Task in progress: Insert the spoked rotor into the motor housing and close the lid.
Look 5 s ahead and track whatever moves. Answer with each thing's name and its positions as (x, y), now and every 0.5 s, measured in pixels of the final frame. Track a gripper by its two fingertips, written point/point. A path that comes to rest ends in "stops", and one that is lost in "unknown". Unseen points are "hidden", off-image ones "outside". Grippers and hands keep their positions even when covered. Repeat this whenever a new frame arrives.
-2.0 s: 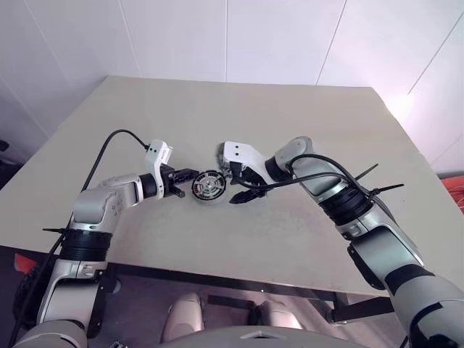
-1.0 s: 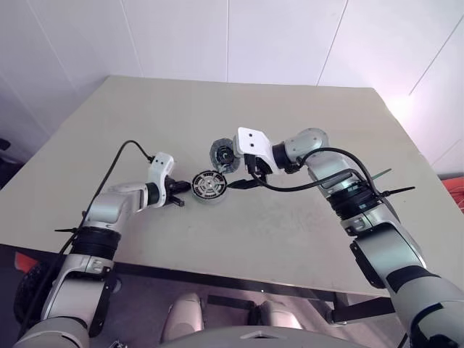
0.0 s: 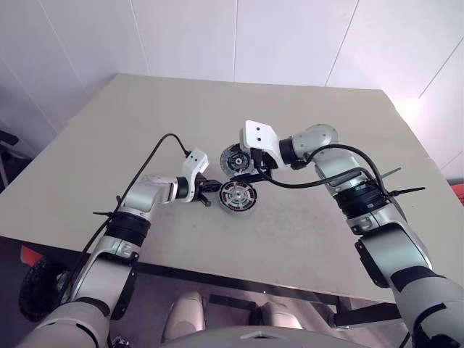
grey motor housing with hinged lid: (238, 180) (234, 181) (234, 181) (233, 181) (233, 181) (233, 181) (244, 176) (249, 178) (254, 181) (246, 186) (234, 189)
spoked rotor: (238, 196) (236, 196) (235, 196) (234, 196) (234, 196) (234, 196) (237, 189) hidden hidden hidden (218, 182)
left gripper: (222, 186)/(220, 184) (204, 190)/(202, 189) (194, 188)/(193, 186) (193, 187)/(191, 186) (191, 188)/(190, 186) (191, 187)/(190, 186) (191, 186)/(190, 185) (193, 186)/(192, 185) (195, 185)/(194, 184) (191, 184)/(190, 183) (185, 183)/(183, 182)
right gripper: (230, 180)/(228, 159) (266, 205)/(257, 176) (259, 216)/(247, 186) (259, 210)/(243, 187) (261, 207)/(244, 189) (254, 202)/(246, 192) (253, 199)/(245, 189) (249, 197)/(243, 187) (246, 195)/(240, 184) (234, 196)/(230, 185) (221, 199)/(218, 185)

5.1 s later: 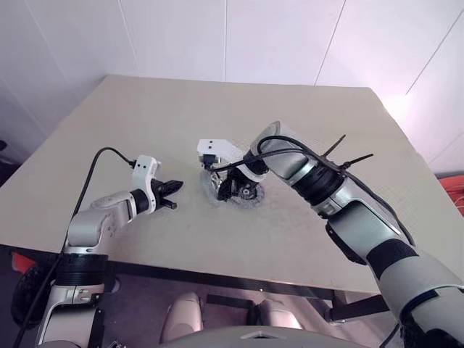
grey motor housing with hinged lid: (231, 190) (223, 187) (213, 184) (212, 184) (209, 184) (201, 188) (199, 194) stops
spoked rotor: (218, 182) (209, 187) (200, 191) (199, 191) (199, 191) (199, 191) hidden hidden hidden hidden hidden
left gripper: (183, 183)/(182, 182) (182, 182)/(181, 181) (181, 181)/(180, 181) (184, 182)/(183, 181) (186, 183)/(184, 182) (179, 183)/(178, 183) (167, 175)/(166, 174) (174, 181)/(173, 180) (177, 183)/(175, 182) (178, 187)/(176, 186) (179, 189)/(178, 189)
right gripper: (218, 199)/(215, 186) (203, 182)/(208, 166) (188, 163)/(202, 144) (254, 147)/(260, 136) (234, 166)/(236, 163) (201, 167)/(202, 165) (184, 188)/(186, 186) (183, 187)/(186, 185) (186, 192)/(191, 183) (186, 197)/(195, 179) (186, 203)/(197, 177)

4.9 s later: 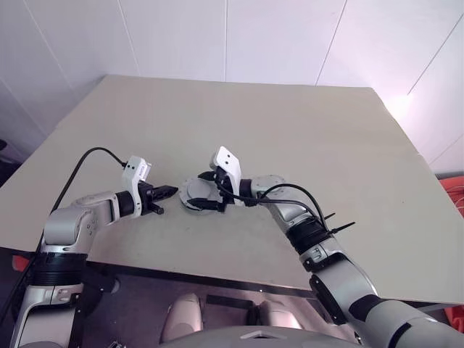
left gripper: (178, 189)/(177, 189) (178, 191)/(176, 191) (163, 202)/(162, 202) (165, 202)/(163, 202) (173, 192)/(172, 192) (182, 181)/(181, 182) (198, 185)/(196, 186) (205, 188)/(203, 189) (202, 186)/(200, 188) (198, 186)/(196, 189) (199, 189)/(196, 191)
right gripper: (186, 202)/(197, 176) (187, 202)/(196, 179) (186, 200)/(195, 179) (183, 201)/(192, 179) (185, 202)/(192, 179) (186, 203)/(193, 180) (186, 203)/(193, 180) (187, 204)/(194, 181) (189, 204)/(199, 180) (197, 191)/(207, 173) (215, 158)/(218, 156)

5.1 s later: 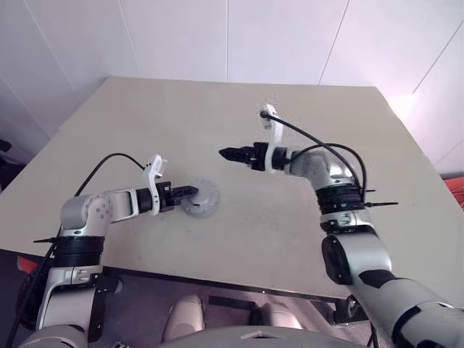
grey motor housing with hinged lid: (200, 198) (199, 198) (196, 198) (195, 197) (192, 196) (192, 194) (192, 195) (192, 195) stops
left gripper: (199, 189)/(196, 191) (199, 190)/(196, 192) (196, 191)/(194, 193) (198, 189)/(195, 191) (198, 186)/(196, 188) (182, 193)/(180, 195) (183, 192)/(180, 194) (182, 191)/(180, 193) (180, 189)/(177, 191) stops
right gripper: (218, 152)/(220, 153) (222, 193)/(224, 194) (204, 193)/(207, 194) (195, 185)/(206, 193) (189, 179)/(203, 190) (190, 176)/(202, 188) (189, 181)/(202, 192) (187, 183)/(201, 194) (184, 184)/(198, 194) (187, 187)/(197, 194) (188, 186)/(198, 193)

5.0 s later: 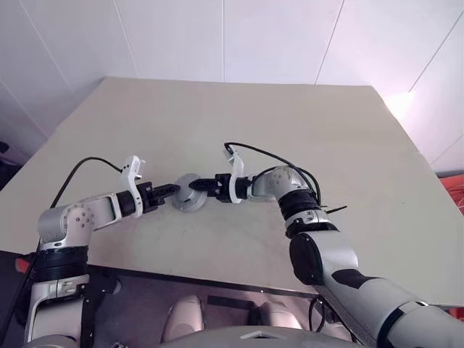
grey motor housing with hinged lid: (188, 193) (190, 186) (190, 165) (190, 154) (190, 152) (186, 155) (185, 156) (184, 156) (166, 159) (144, 161) (136, 178)
left gripper: (181, 186)/(178, 189) (175, 173)/(173, 175) (166, 163)/(165, 166) (163, 162)/(163, 170) (168, 156)/(171, 174) (179, 148)/(182, 169) (182, 147)/(183, 165) (183, 147)/(183, 164) (165, 151)/(166, 167) (144, 153)/(146, 169) (134, 164)/(138, 181)
right gripper: (188, 186)/(198, 193) (191, 176)/(199, 186) (194, 155)/(199, 167) (195, 144)/(201, 158) (194, 142)/(201, 156) (190, 144)/(198, 158) (189, 145)/(197, 159) (190, 141)/(198, 157) (203, 140)/(215, 154) (218, 134)/(228, 148) (220, 133)/(231, 147)

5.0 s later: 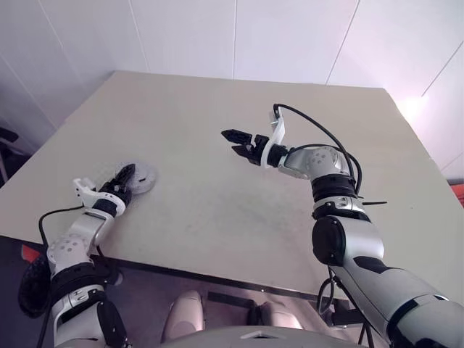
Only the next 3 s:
left gripper: (134, 164)/(138, 181) (117, 157)/(121, 181) (98, 163)/(100, 182) (166, 155)/(143, 153) (196, 171)/(173, 161) (203, 174)/(180, 163) (210, 176)/(186, 166)
right gripper: (220, 133)/(231, 147) (221, 132)/(231, 146) (222, 132)/(233, 144) (241, 152)/(256, 143) (259, 166)/(274, 150) (256, 168)/(274, 153) (254, 170)/(273, 157)

